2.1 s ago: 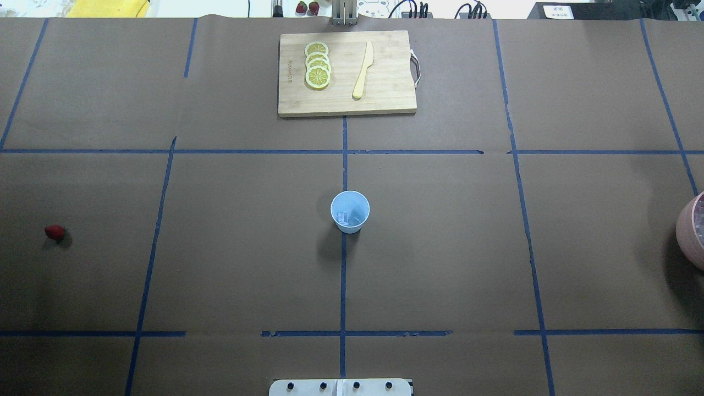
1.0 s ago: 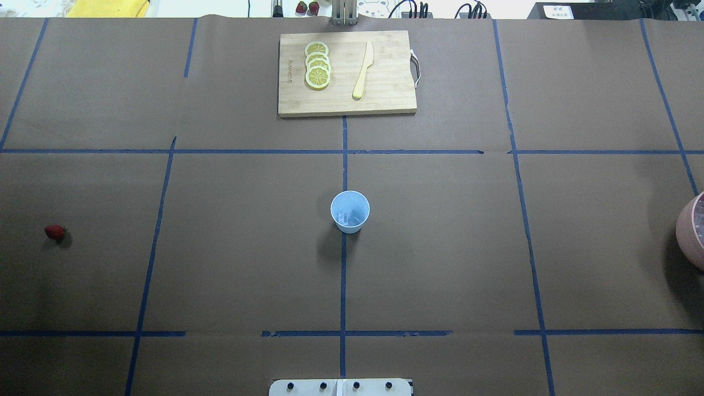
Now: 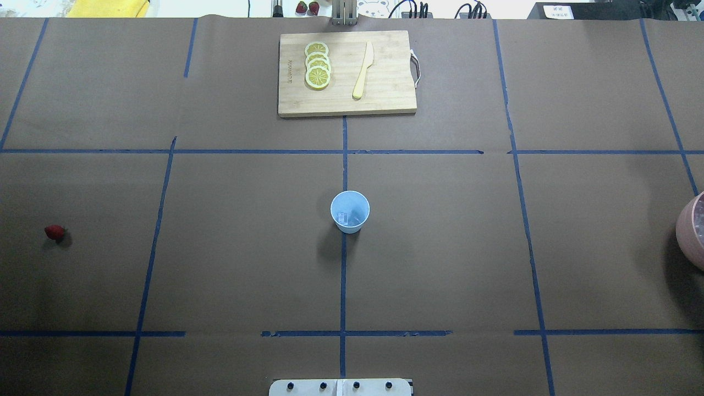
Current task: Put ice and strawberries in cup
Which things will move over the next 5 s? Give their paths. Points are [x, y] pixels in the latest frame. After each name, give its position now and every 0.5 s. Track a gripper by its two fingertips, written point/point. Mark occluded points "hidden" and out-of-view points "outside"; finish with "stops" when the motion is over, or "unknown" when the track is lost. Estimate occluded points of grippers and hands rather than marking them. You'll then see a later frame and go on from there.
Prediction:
clear ice cube: hidden hidden hidden [586, 170] [483, 179] [381, 187] [362, 200] [353, 205] [350, 206] [350, 211] [350, 213]
robot's right gripper: outside outside [692, 196]/[701, 191] [555, 170]/[565, 168] [438, 174]/[449, 174] [371, 190]/[382, 191] [354, 206]/[365, 206] [347, 207]/[357, 207] [344, 206]/[355, 206] [334, 204]/[365, 204] [332, 194]/[376, 194]

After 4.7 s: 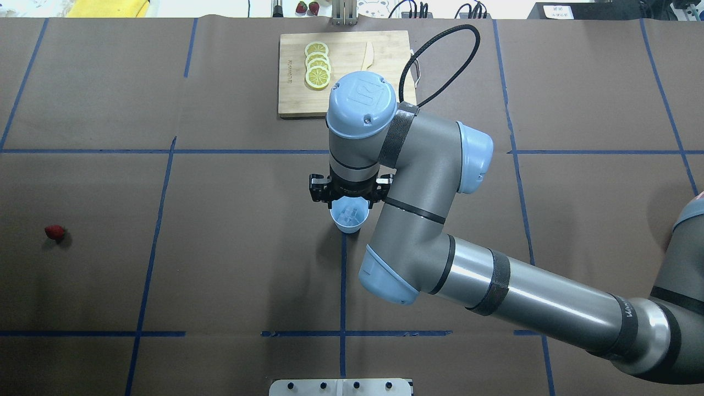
red strawberry: [55, 232] [55, 232] [55, 232] [55, 232] [55, 232] [55, 232] [55, 232] [55, 232] [55, 232] [55, 232] [91, 222]
robot's left gripper: outside outside outside outside/[27, 187] [13, 209]/[57, 207] [29, 219]/[70, 217] [37, 225]/[77, 224] [40, 226]/[77, 225] [47, 226]/[74, 225] [54, 227]/[67, 227] [53, 221]/[67, 220]
robot's right gripper: [332, 203]/[368, 203] [344, 179]/[389, 180] [408, 157]/[454, 157] [481, 141]/[528, 137] [539, 132]/[584, 125] [562, 130]/[608, 121] stops

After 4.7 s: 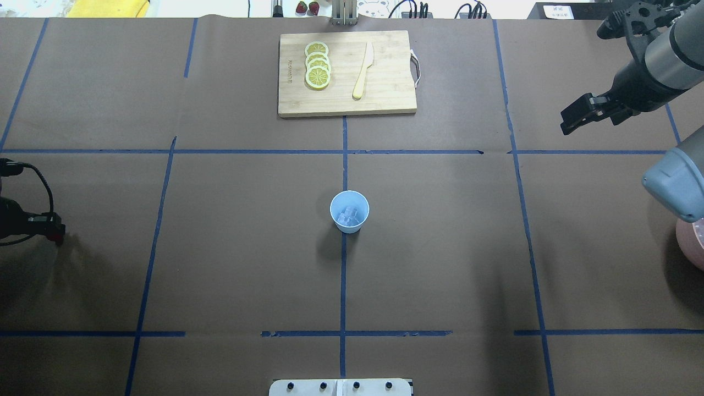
red strawberry: [55, 232] [122, 213] [189, 194] [254, 182] [307, 187] [347, 209] [350, 213] [352, 218] stops
robot's left gripper: [56, 228]/[69, 227] [58, 212]/[73, 211] [157, 188]/[173, 187] [260, 182]/[275, 181] [312, 205]/[326, 204] [342, 216]/[356, 215] [343, 217]/[357, 216] [333, 214]/[364, 212] [309, 190]/[353, 187] [228, 156]/[274, 159] [134, 126]/[180, 134]
robot's right gripper: [564, 131]/[610, 122] [567, 132]/[612, 123] [618, 133]/[665, 122] [688, 127]/outside outside outside outside outside outside outside outside

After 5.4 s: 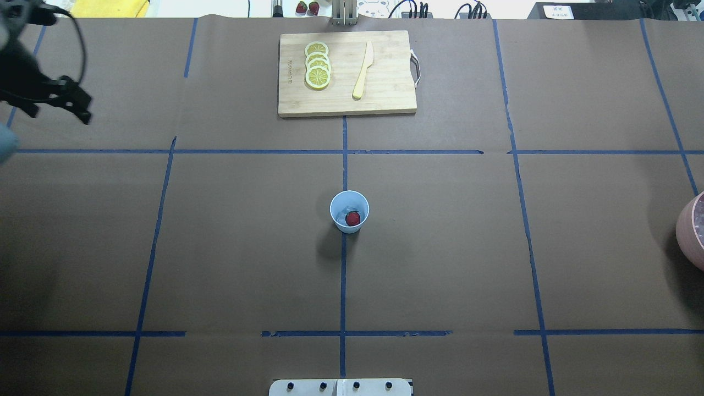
robot's left gripper: [50, 114]/[97, 122] outside outside outside outside outside outside outside outside stops

